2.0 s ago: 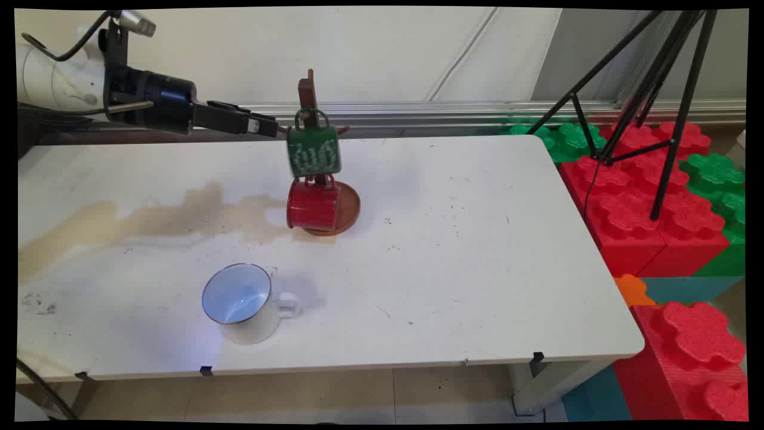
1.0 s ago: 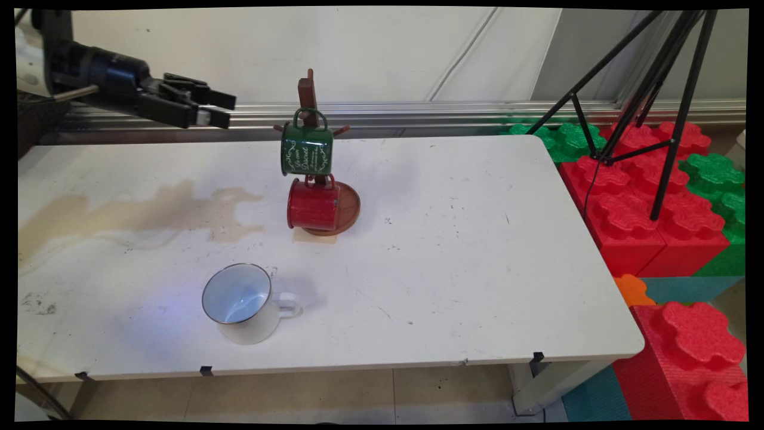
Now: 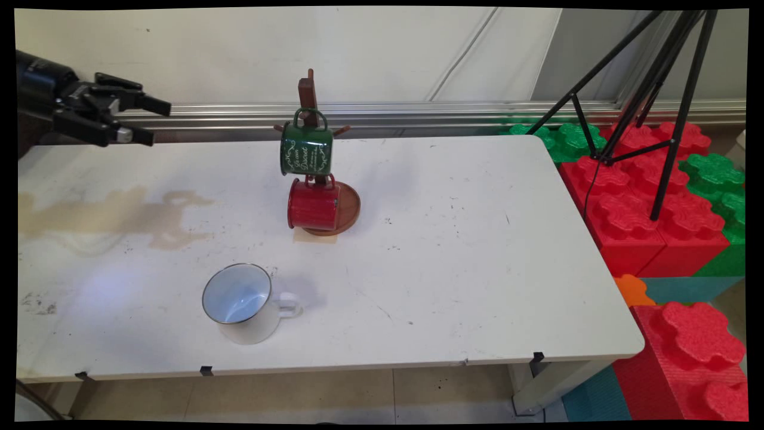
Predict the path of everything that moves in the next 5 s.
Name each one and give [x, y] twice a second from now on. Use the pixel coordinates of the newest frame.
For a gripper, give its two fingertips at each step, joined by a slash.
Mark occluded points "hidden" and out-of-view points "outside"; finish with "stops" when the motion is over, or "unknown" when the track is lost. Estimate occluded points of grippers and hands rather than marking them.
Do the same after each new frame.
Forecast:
black two-finger gripper: [153, 139]/[170, 109] [142, 145]/[160, 114] [130, 151]/[150, 119] [149, 163]/[166, 131] [172, 180]/[188, 148] [195, 197]/[210, 164] [214, 212]/[227, 178] [230, 219]/[243, 186] [252, 223]/[262, 191] [274, 227]/[283, 196] [288, 231]/[296, 201]

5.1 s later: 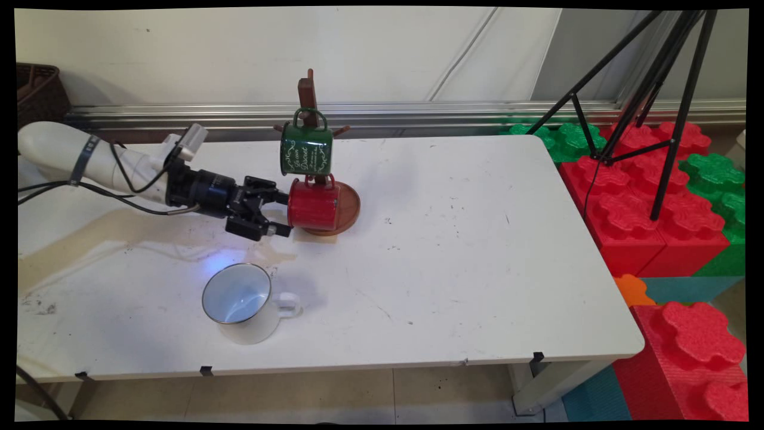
red mug: [313, 205] [313, 205] [313, 205] [315, 204] [315, 204] [313, 205] [309, 209] [296, 211] [276, 211] [250, 208] [225, 206]
black two-finger gripper: [290, 232]/[297, 202] [300, 232]/[305, 206] [310, 228]/[312, 213] [314, 225]/[315, 220] [314, 225]/[315, 220] [312, 226]/[313, 221] [306, 231]/[308, 226] [293, 235]/[294, 230] [271, 235]/[273, 230] [243, 233]/[245, 228] [215, 233]/[217, 228]

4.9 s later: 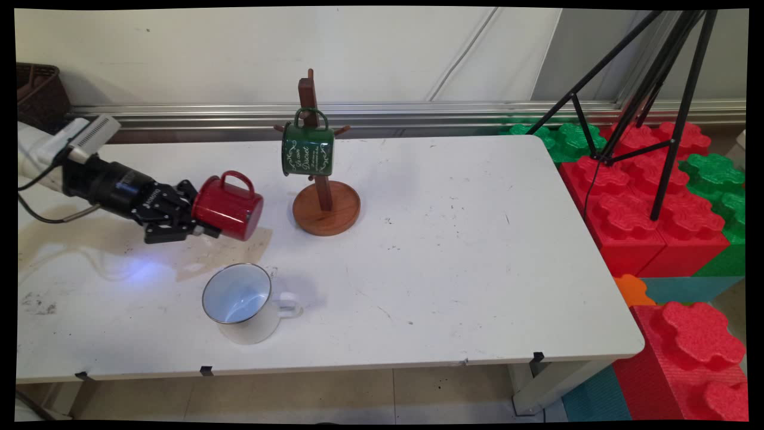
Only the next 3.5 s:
red mug: [228, 207] [203, 204] [184, 200] [168, 201] [159, 209] [156, 216] [154, 221] [153, 223]
black two-finger gripper: [218, 233]/[221, 228] [193, 231]/[195, 226] [171, 226]/[174, 222] [154, 228]/[157, 223] [145, 234]/[149, 230] [141, 240]/[145, 235] [140, 245]/[143, 241] [139, 247]/[142, 242]

